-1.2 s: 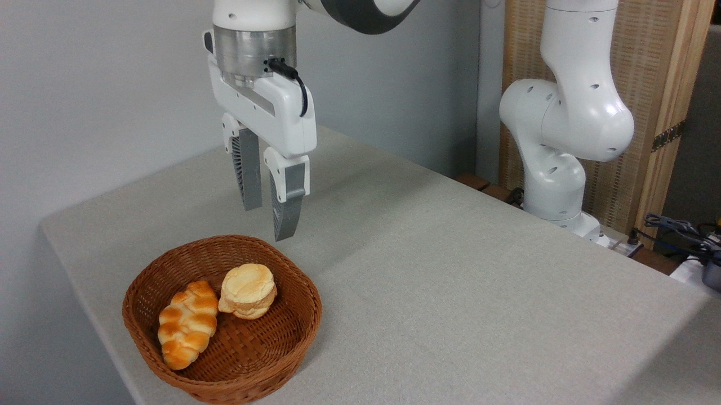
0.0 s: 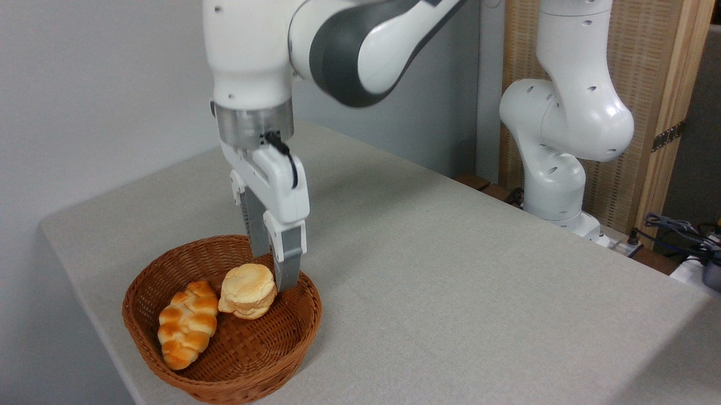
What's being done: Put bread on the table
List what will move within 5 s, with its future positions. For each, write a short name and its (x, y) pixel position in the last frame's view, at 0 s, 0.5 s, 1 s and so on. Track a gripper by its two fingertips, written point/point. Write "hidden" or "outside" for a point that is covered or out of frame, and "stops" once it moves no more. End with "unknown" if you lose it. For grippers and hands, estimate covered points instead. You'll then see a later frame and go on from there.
round pale bread bun: (248, 291) (246, 292) (244, 290) (244, 291) (246, 292) (246, 290) (249, 276) (270, 265) (318, 258) (366, 283) (379, 291)
robot gripper: (287, 288)/(260, 254) (275, 299)/(254, 267) (270, 302)/(252, 272) (268, 300)/(253, 275) (265, 295)/(255, 279) (263, 289)/(258, 279) (267, 271)/(261, 262) (288, 258)/(280, 249) (333, 250)/(325, 242) (352, 253)/(334, 233) (311, 261)/(285, 230)

